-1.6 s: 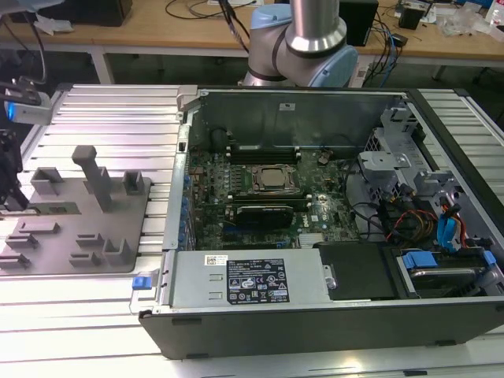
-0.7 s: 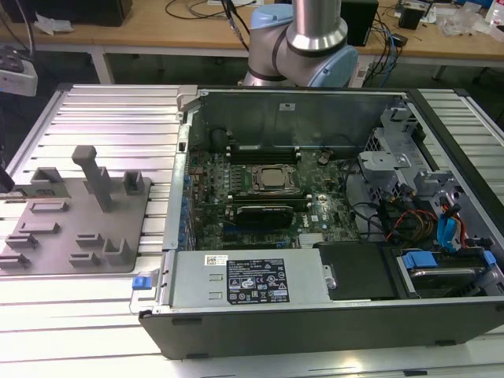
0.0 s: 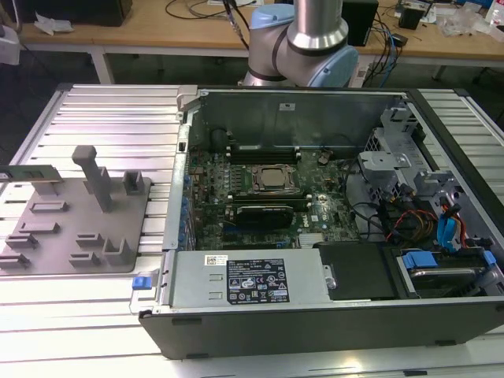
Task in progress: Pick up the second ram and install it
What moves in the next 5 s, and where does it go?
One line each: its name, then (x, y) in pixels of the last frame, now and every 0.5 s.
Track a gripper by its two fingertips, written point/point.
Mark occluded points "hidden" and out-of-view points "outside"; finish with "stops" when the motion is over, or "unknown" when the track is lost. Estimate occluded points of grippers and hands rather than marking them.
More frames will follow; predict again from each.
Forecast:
green RAM stick: (20, 174) (17, 158) (15, 143) (11, 128) (11, 122) (13, 121) (18, 121) (24, 121) (30, 121) (36, 121) (48, 121)
gripper: (1, 189)/(1, 189) outside outside outside outside outside outside outside (12, 139)/(12, 139) (26, 138)/(26, 138) (37, 138)/(37, 138)

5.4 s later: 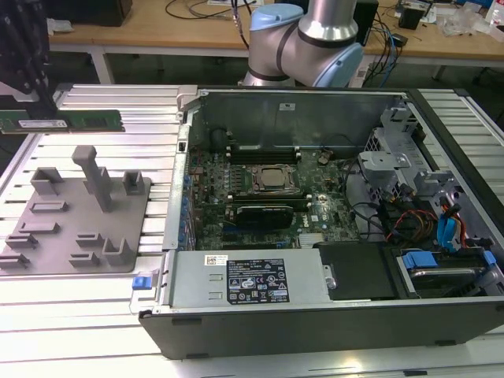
green RAM stick: (59, 121) (77, 121) (96, 121) (114, 121) (137, 122) (160, 123) (179, 125) (197, 129) (209, 132) (221, 138) (232, 143)
gripper: (57, 138)/(57, 138) (68, 138)/(68, 138) (86, 137)/(86, 137) (108, 137)/(108, 137) (126, 138)/(126, 138) (152, 138)/(152, 138) (175, 139)/(175, 139) (192, 142)/(192, 142) (205, 145)/(205, 145) (216, 150)/(216, 150) (224, 156)/(224, 156)

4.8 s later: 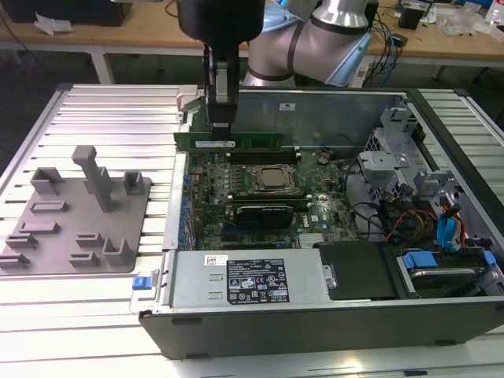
green RAM stick: (229, 142) (235, 145) (242, 148) (248, 151) (254, 153) (258, 153) (262, 155) (265, 157) (269, 159) (269, 162) (269, 165)
gripper: (222, 154)/(222, 154) (229, 160)/(229, 160) (235, 162)/(235, 162) (239, 163)/(239, 163) (245, 163)/(245, 163) (250, 162)/(250, 162) (254, 165)/(254, 165) (259, 167)/(259, 167) (261, 167)/(261, 167) (262, 169)/(262, 169) (262, 172)/(262, 172)

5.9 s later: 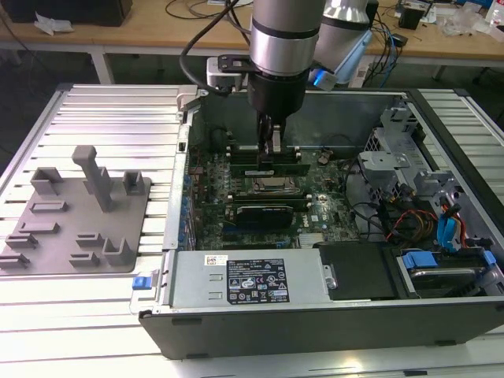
green RAM stick: (270, 171) (270, 171) (270, 172) (270, 173) (270, 175) (269, 177) (269, 180) (268, 182) (268, 184) (270, 187) (271, 189)
gripper: (262, 178)/(262, 178) (262, 179)/(262, 179) (262, 179)/(262, 179) (262, 181)/(262, 181) (262, 182)/(262, 182) (262, 185)/(262, 185) (261, 187)/(261, 187) (261, 189)/(261, 189) (261, 192)/(261, 192) (262, 194)/(262, 194) (264, 196)/(264, 196)

